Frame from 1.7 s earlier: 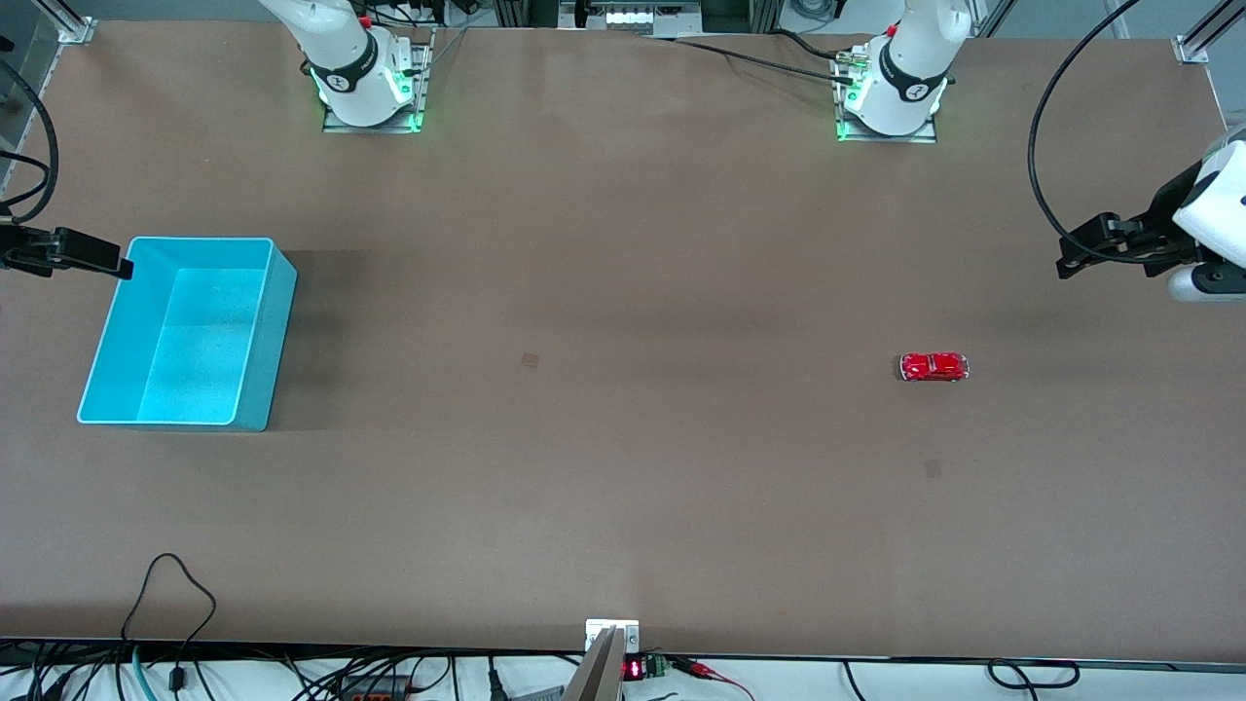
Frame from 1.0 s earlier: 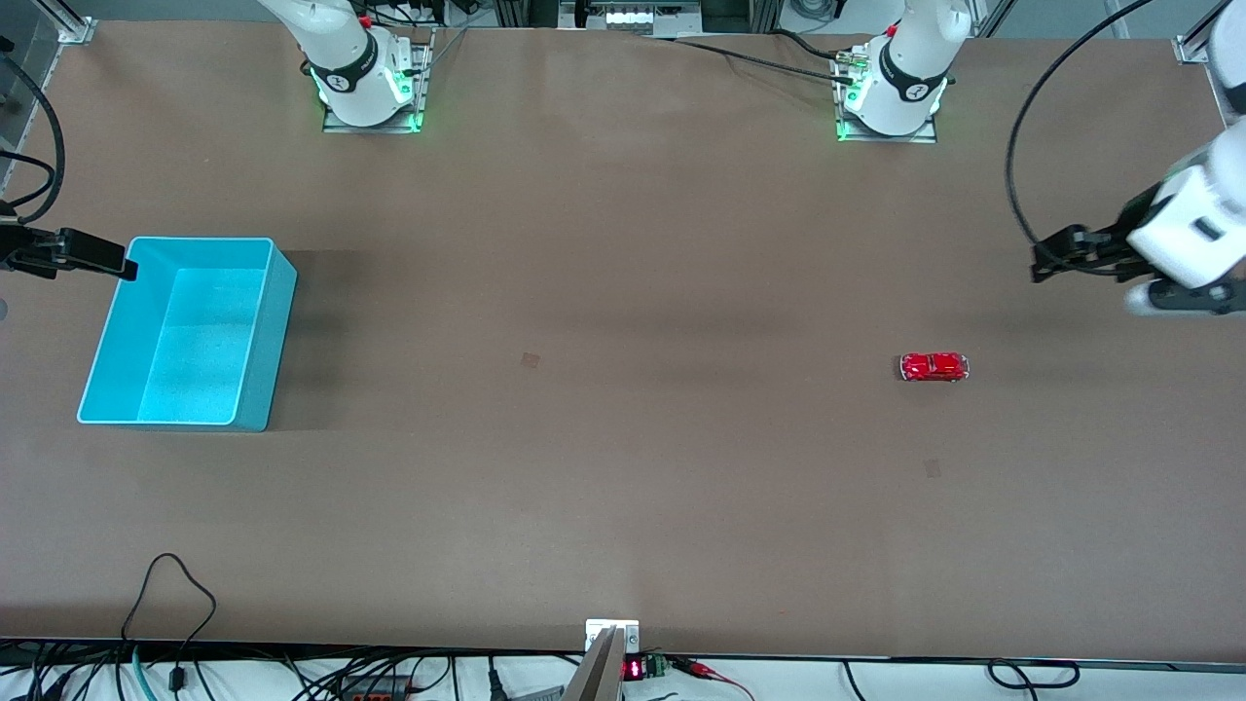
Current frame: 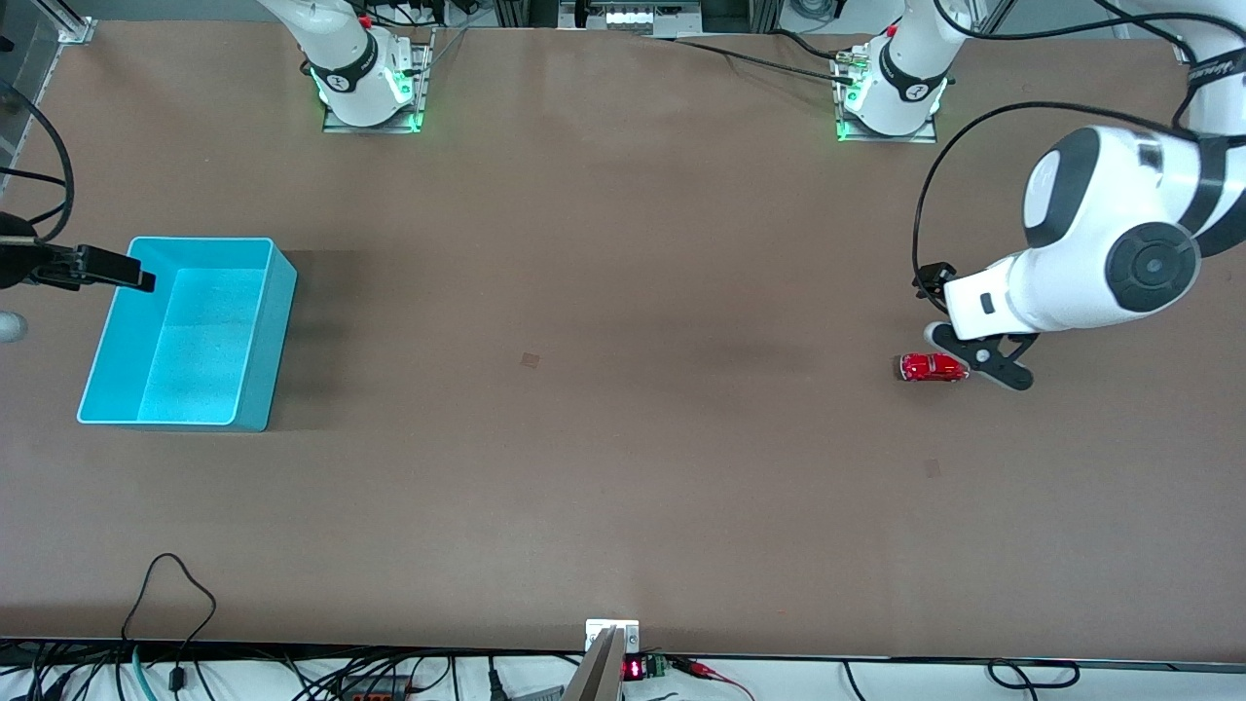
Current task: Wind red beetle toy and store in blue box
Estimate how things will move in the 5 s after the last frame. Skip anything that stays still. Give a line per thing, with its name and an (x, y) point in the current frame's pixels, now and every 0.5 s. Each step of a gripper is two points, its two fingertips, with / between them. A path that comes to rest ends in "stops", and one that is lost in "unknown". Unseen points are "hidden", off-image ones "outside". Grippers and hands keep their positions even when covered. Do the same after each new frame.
red beetle toy car: (933, 366) (933, 366) (933, 366) (933, 366) (933, 366) (933, 366) (934, 366) (934, 364) (938, 364) (971, 364) (923, 363)
robot's left gripper: (924, 292)/(978, 324) (936, 307)/(969, 356) (941, 330)/(951, 382) (930, 331)/(938, 380) (942, 335)/(951, 384) (939, 335)/(947, 383) (940, 347)/(943, 380) (940, 354)/(942, 376) (941, 354)/(942, 376) (975, 352)/(980, 374) (1044, 344)/(1049, 366)
robot's right gripper: (83, 283)/(150, 285) (94, 291)/(160, 293) (120, 302)/(183, 303) (168, 293)/(230, 290) (209, 278)/(267, 274) (216, 266)/(273, 262) stops

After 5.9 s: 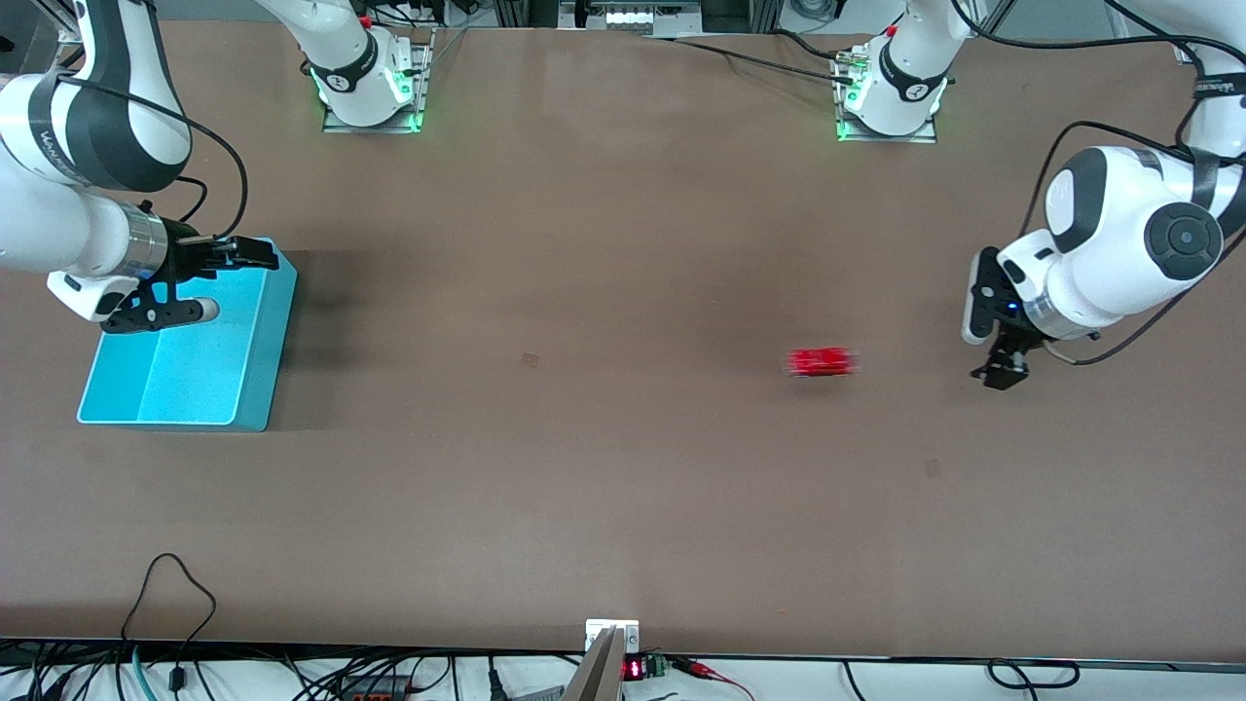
red beetle toy car: (822, 362) (654, 368) (487, 374) (325, 380) stops
robot's left gripper: (983, 319)/(977, 373) (932, 320)/(951, 376) (958, 362)/(1017, 389) (1011, 358)/(1077, 362) (1038, 317)/(1108, 317) (1059, 285)/(1129, 282) (1057, 264)/(1126, 262) (1060, 260)/(1130, 258) (1061, 260)/(1132, 258) (1075, 277)/(1145, 273) (1074, 277)/(1143, 274)
robot's right gripper: (215, 272)/(272, 263) (214, 272)/(270, 263) (202, 272)/(258, 262) (205, 269)/(260, 259) (199, 254)/(253, 243) (181, 267)/(235, 253) (230, 323)/(278, 288) (268, 362)/(295, 314) (291, 389)/(309, 341) (310, 396)/(326, 351) (317, 390)/(326, 368)

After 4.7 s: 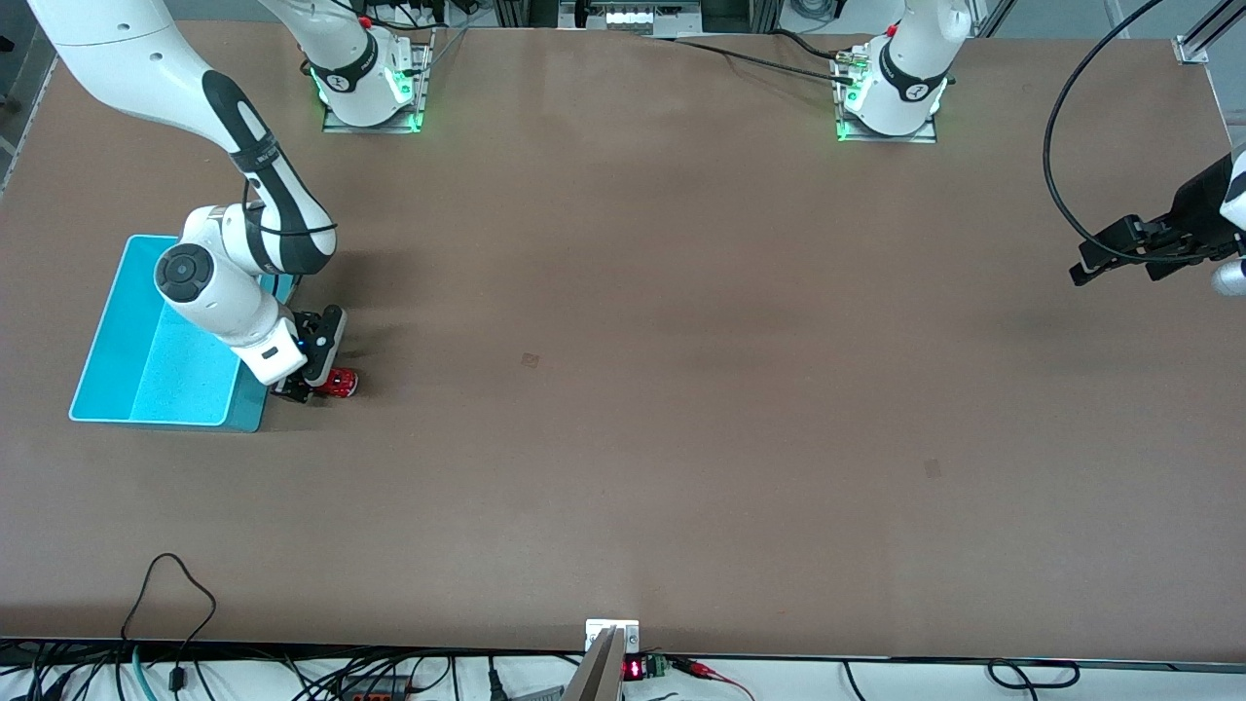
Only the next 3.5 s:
red beetle toy car: (325, 380) (316, 377) (267, 354) (193, 321) (188, 309) (213, 311) stops
robot's right gripper: (315, 394)/(329, 356) (311, 390)/(323, 369) (248, 354)/(273, 340) (143, 308)/(170, 306) (181, 312)/(205, 314) (194, 309)/(225, 313) (124, 321)/(181, 326) (47, 276)/(118, 280)

